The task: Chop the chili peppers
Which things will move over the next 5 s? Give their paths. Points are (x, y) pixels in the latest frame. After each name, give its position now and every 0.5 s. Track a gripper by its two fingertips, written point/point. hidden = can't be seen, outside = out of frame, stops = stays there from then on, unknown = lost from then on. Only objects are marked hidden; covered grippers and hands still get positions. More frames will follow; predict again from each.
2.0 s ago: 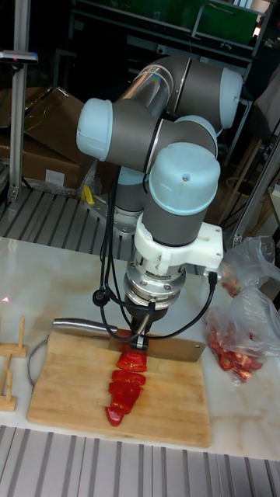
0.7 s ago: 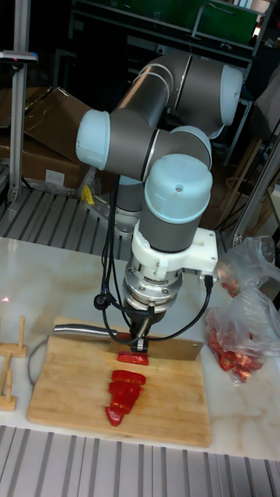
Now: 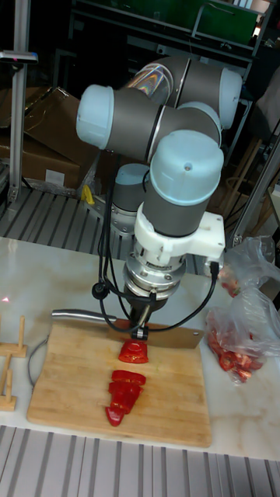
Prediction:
black two-finger gripper: (139, 338)/(140, 335) (138, 333)/(138, 330) (138, 335)/(138, 332) (138, 338)/(139, 336) (139, 339)/(139, 336) (139, 338)/(139, 336) (139, 339)/(139, 337) stops

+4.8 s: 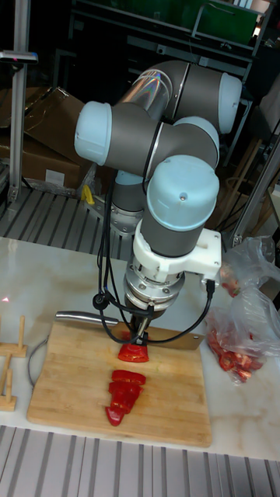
steel cleaver: (140, 334) (139, 336) (139, 337) (138, 339) (138, 340) (137, 342) (137, 343) (138, 344) (136, 346) stops
black two-finger gripper: (139, 341)/(140, 338) (139, 343)/(139, 340) (138, 344)/(139, 342) (138, 346)/(138, 343) (137, 347)/(138, 344) (136, 348)/(137, 346) (136, 349)/(137, 347) (137, 351)/(137, 348) stops

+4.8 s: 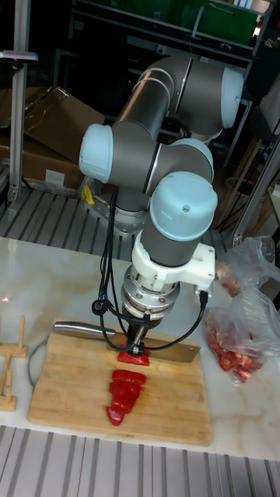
steel cleaver: (136, 346) (136, 346) (137, 346) (137, 345) (138, 345) (136, 347) (133, 349) (131, 349) (133, 349) (135, 348) (137, 350)
red chili pepper slice: (133, 358) (133, 358) (132, 358) (130, 358) (129, 358) (128, 359) (127, 360) (125, 360) (127, 360) (129, 360) (131, 361)
red chili pepper stem end: (135, 347) (135, 347) (134, 347) (133, 347) (131, 348) (130, 349) (129, 349) (127, 349) (129, 349) (130, 349) (132, 351)

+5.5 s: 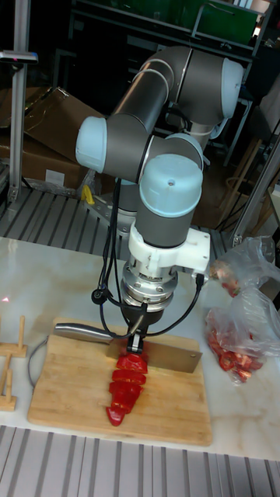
steel cleaver: (139, 352) (134, 351) (130, 351) (131, 351) (134, 352) (137, 353) (137, 353) (136, 354) (131, 353) (125, 352) (124, 351)
red chili pepper slice: (132, 363) (128, 363) (123, 362) (124, 362) (126, 362) (128, 362) (127, 363) stops
red chili pepper stem end: (133, 352) (130, 351) (126, 350) (127, 350) (128, 351) (130, 351) (129, 351) (128, 351) (127, 351) stops
black two-finger gripper: (135, 354)/(136, 352) (131, 354)/(132, 351) (128, 353)/(128, 351) (129, 354)/(130, 351) (132, 354)/(132, 352) (135, 355)/(135, 352) (134, 356)/(134, 353) (133, 356)/(134, 354) (129, 355)/(129, 353) (123, 354)/(124, 351) (122, 353)/(123, 351)

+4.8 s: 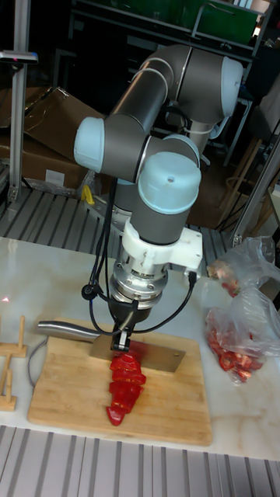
steel cleaver: (122, 351) (128, 352) (133, 353) (138, 353) (142, 354) (144, 350) (145, 342) (146, 335) (143, 328) (140, 322) (137, 317)
red chili pepper stem end: (126, 350) (126, 350) (127, 349) (127, 346) (128, 342) stops
black two-finger gripper: (120, 353)/(120, 350) (125, 354)/(126, 351) (131, 354)/(131, 352) (135, 355)/(136, 353) (140, 356)/(140, 354) (142, 352)/(142, 349) (143, 343)/(143, 341) (143, 335)/(144, 332) (138, 328)/(139, 326) (133, 322)/(133, 319) (128, 316)/(129, 314)

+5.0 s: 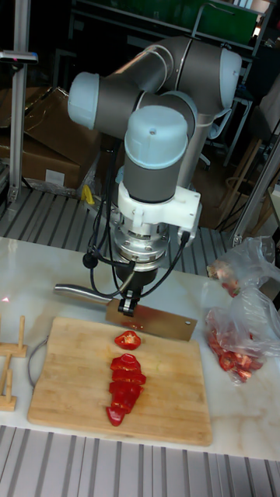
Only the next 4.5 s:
steel cleaver: (137, 317) (136, 319) (130, 321) (117, 325) (105, 328) (104, 331) (103, 334) (103, 335) stops
black two-finger gripper: (128, 316)/(129, 314) (125, 316)/(127, 314) (120, 315)/(123, 313) (109, 312)/(112, 310) (98, 309)/(102, 308) (99, 313)/(104, 312) (101, 316)/(105, 317) (102, 318)/(107, 319) (104, 318)/(109, 319) (106, 318)/(112, 319)

